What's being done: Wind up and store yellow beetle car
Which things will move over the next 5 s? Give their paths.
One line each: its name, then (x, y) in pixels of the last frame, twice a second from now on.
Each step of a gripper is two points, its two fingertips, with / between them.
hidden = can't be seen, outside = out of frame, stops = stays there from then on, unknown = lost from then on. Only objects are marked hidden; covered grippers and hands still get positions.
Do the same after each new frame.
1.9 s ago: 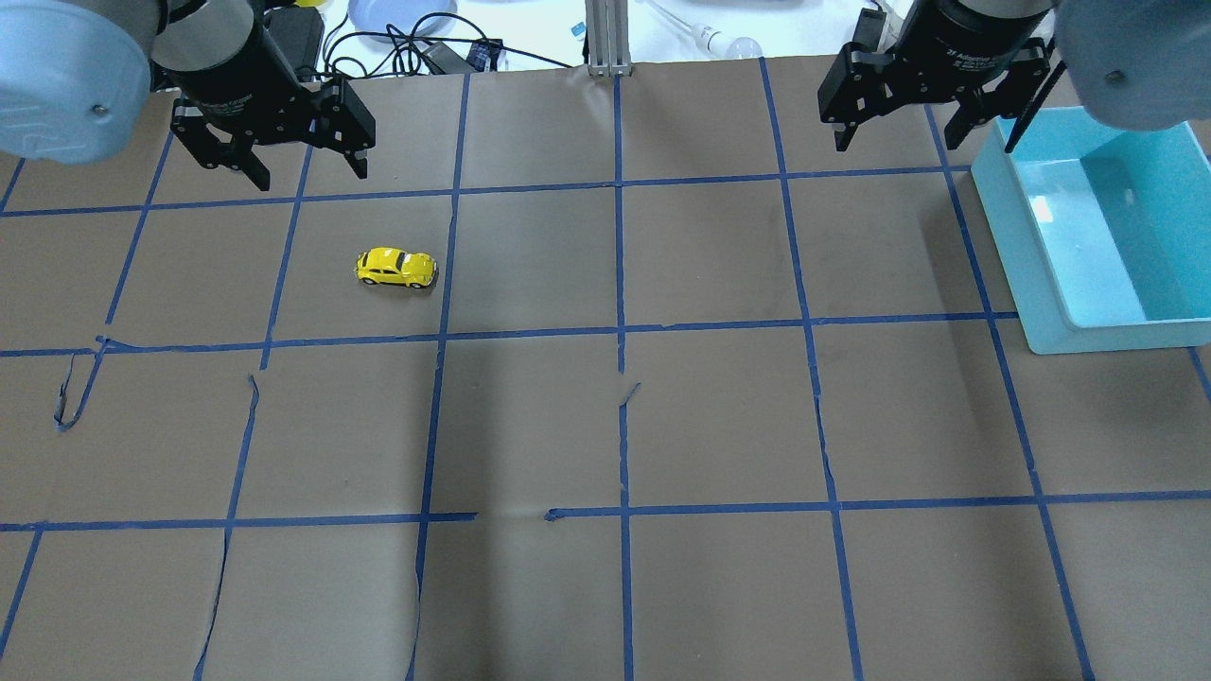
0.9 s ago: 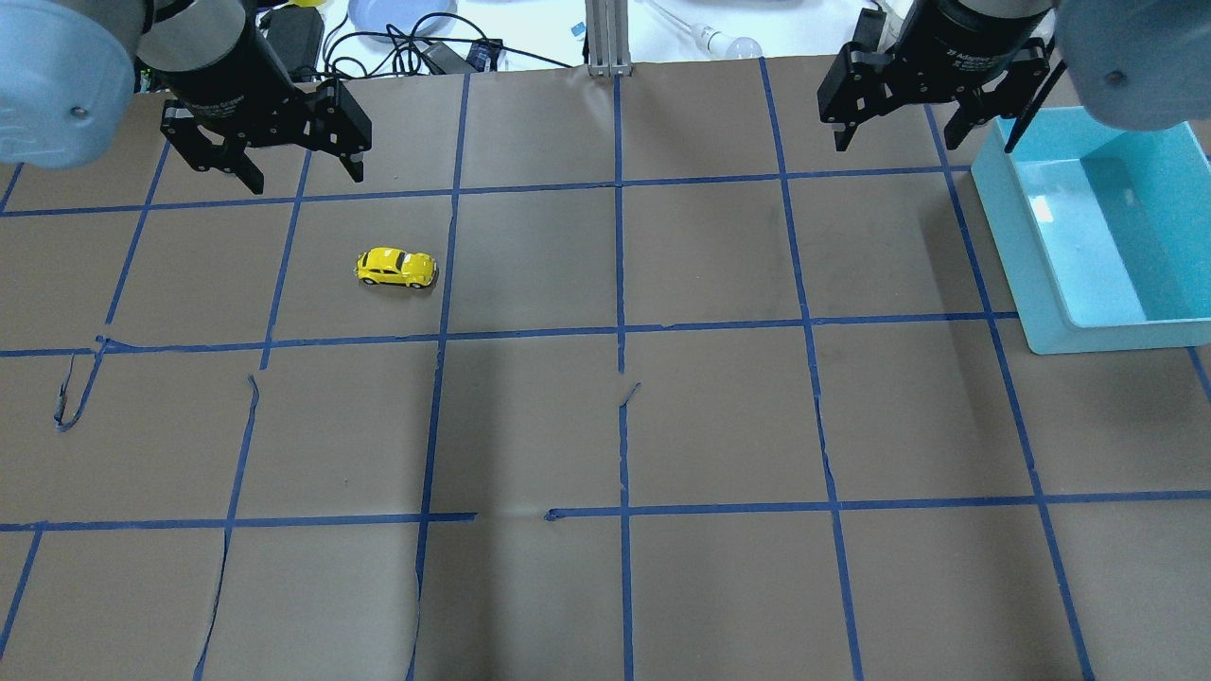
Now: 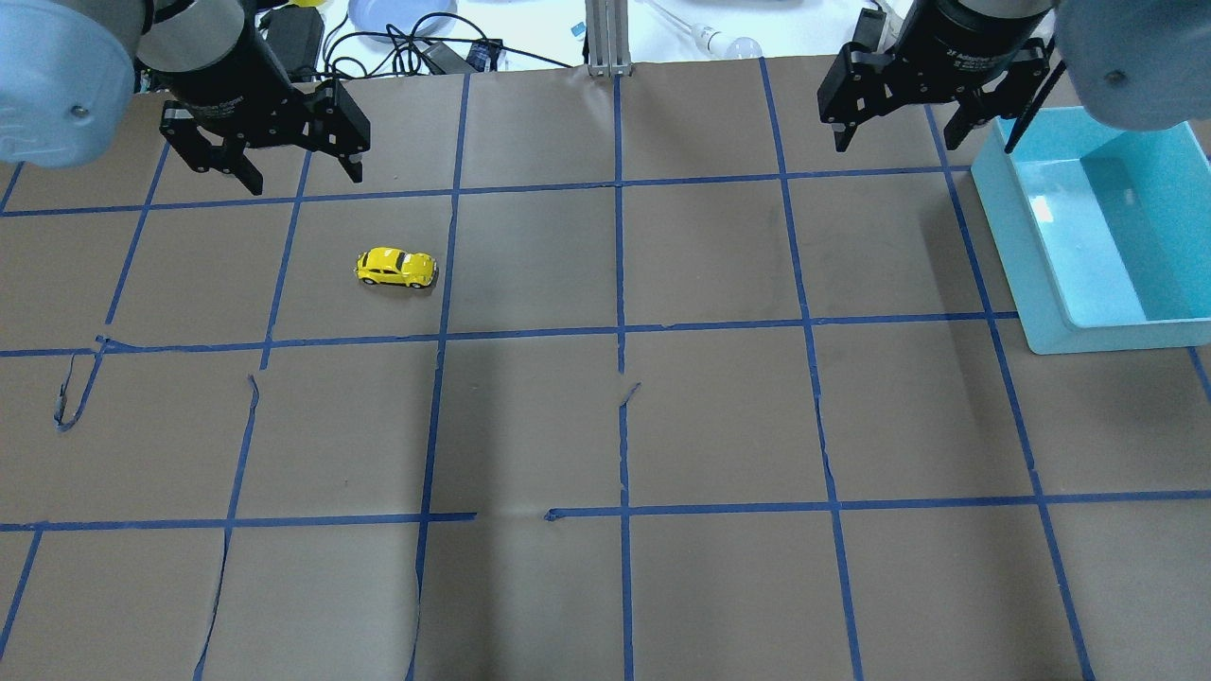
yellow toy beetle car: (396, 269) (396, 269) (396, 269) (396, 269) (396, 269) (396, 269) (396, 269) (396, 269) (396, 269) (399, 265) (416, 245)
robot's left gripper: (264, 188)/(355, 175) (264, 188)/(355, 175) (264, 188)/(355, 175) (265, 189)/(355, 175) (246, 202)/(332, 171) (285, 248)/(331, 190) (358, 270)/(374, 211) (383, 289)/(397, 234) (389, 294)/(403, 241) (395, 279)/(401, 252) (412, 255)/(414, 229)
robot's right gripper: (844, 142)/(945, 141) (844, 142)/(945, 141) (844, 142)/(945, 141) (844, 143)/(945, 141) (844, 142)/(945, 141) (844, 142)/(945, 141) (844, 143)/(946, 141) (850, 142)/(950, 141) (886, 130)/(987, 134) (888, 126)/(993, 131) (834, 140)/(942, 153)

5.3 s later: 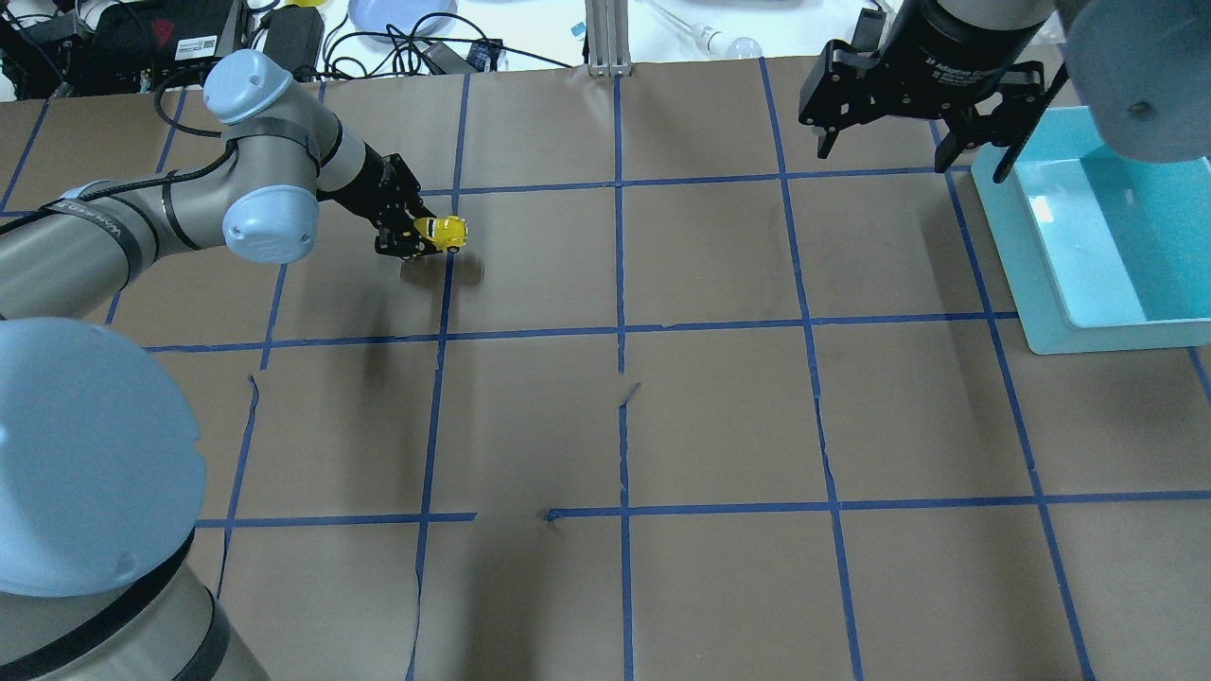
yellow toy beetle car: (428, 233) (431, 235) (434, 237) (435, 240) (422, 245) (388, 246) (364, 248) (340, 249) (335, 250) (430, 251) (588, 254)
robot's left gripper: (441, 249)/(440, 224) (455, 254)/(453, 229) (451, 257)/(452, 232) (435, 256)/(437, 231) (413, 259)/(416, 235) (390, 262)/(394, 237) (366, 264)/(371, 239) (340, 267)/(345, 242) (334, 266)/(339, 240) (332, 257)/(342, 210) (315, 216)/(341, 162)

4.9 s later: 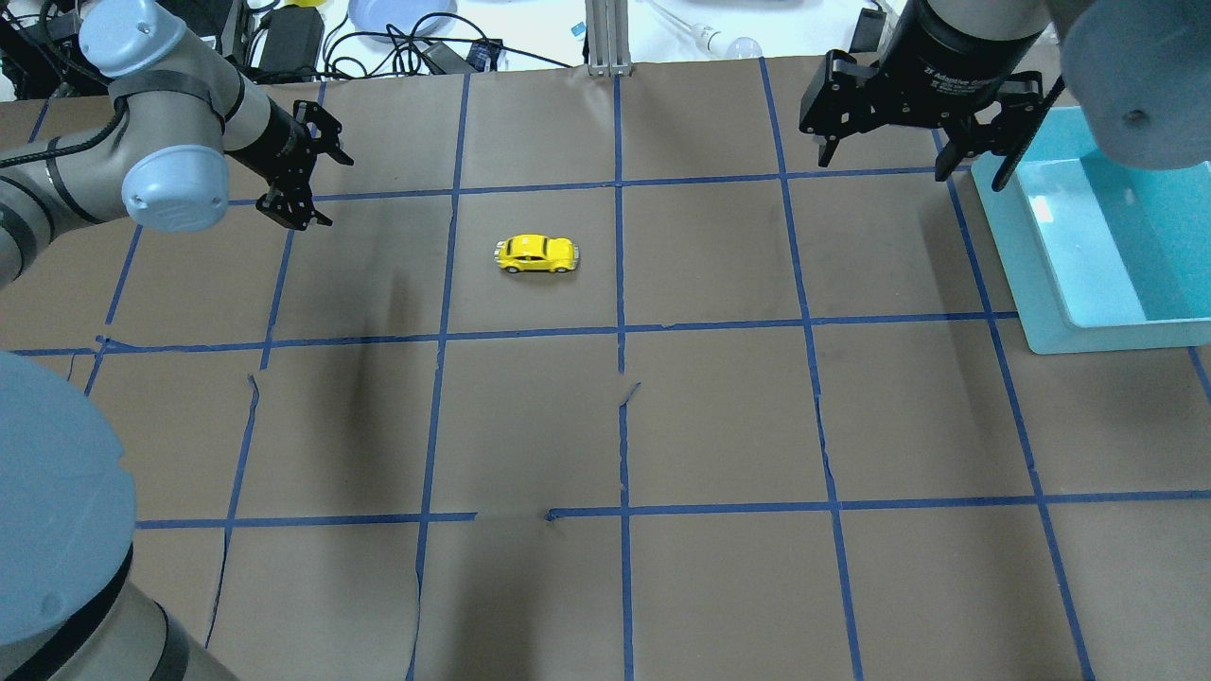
yellow toy beetle car: (536, 253) (760, 256) (944, 261) stops
robot's left gripper: (329, 223)/(347, 170) (237, 190)/(299, 145) (158, 176)/(249, 148) (144, 195)/(245, 186) (213, 197)/(310, 194) (240, 229)/(335, 220) (249, 257)/(344, 249) (257, 259)/(351, 253) stops
robot's right gripper: (828, 158)/(935, 171) (830, 158)/(936, 171) (830, 158)/(936, 171) (834, 148)/(940, 163) (925, 112)/(1024, 150) (954, 113)/(1026, 173) (946, 119)/(998, 180) (952, 170)/(985, 227) (940, 210)/(962, 260) (950, 230)/(972, 276) (950, 237)/(969, 277)

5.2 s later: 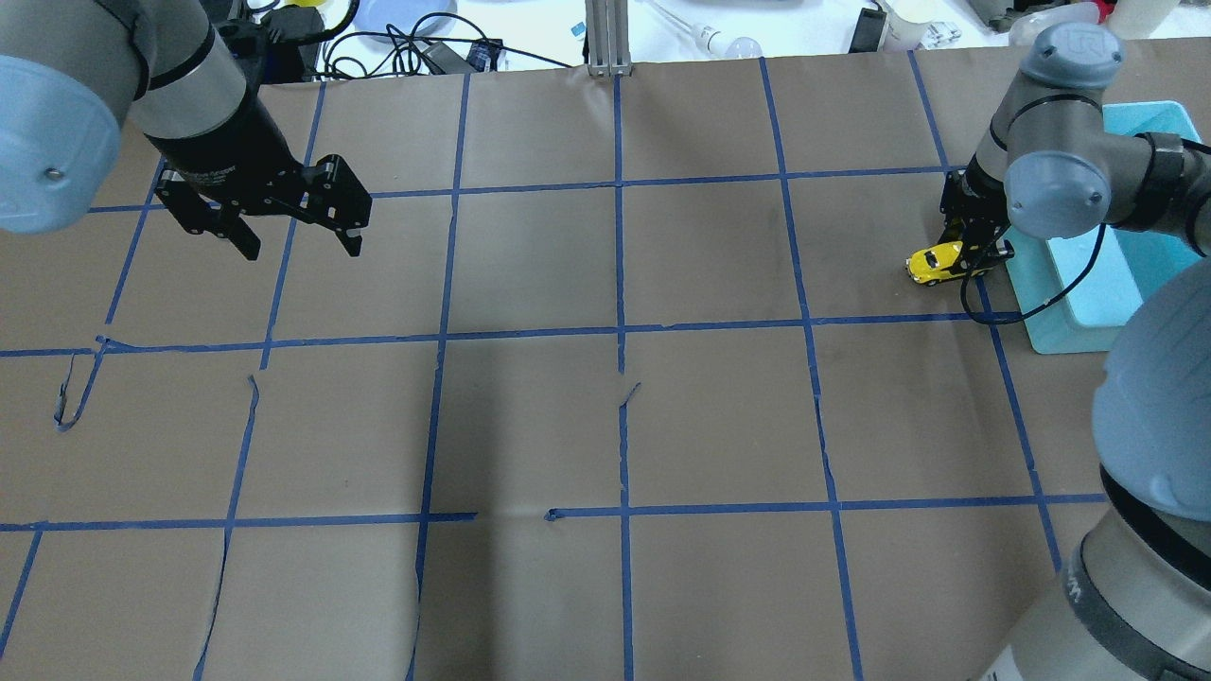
yellow toy beetle car: (946, 261) (954, 237) (987, 216) (1040, 198) (1124, 220) (1124, 230) (1110, 238) (1096, 246) stops
robot's right gripper: (950, 242)/(962, 269) (955, 228)/(967, 252) (964, 194)/(986, 218) (1049, 181)/(1084, 196) (1136, 210)/(1173, 213) (1118, 219)/(1152, 219) (1105, 232)/(1137, 231) (1109, 199)/(1181, 194) (1053, 146)/(1135, 133) (932, 131)/(1021, 112) (879, 137)/(977, 111)

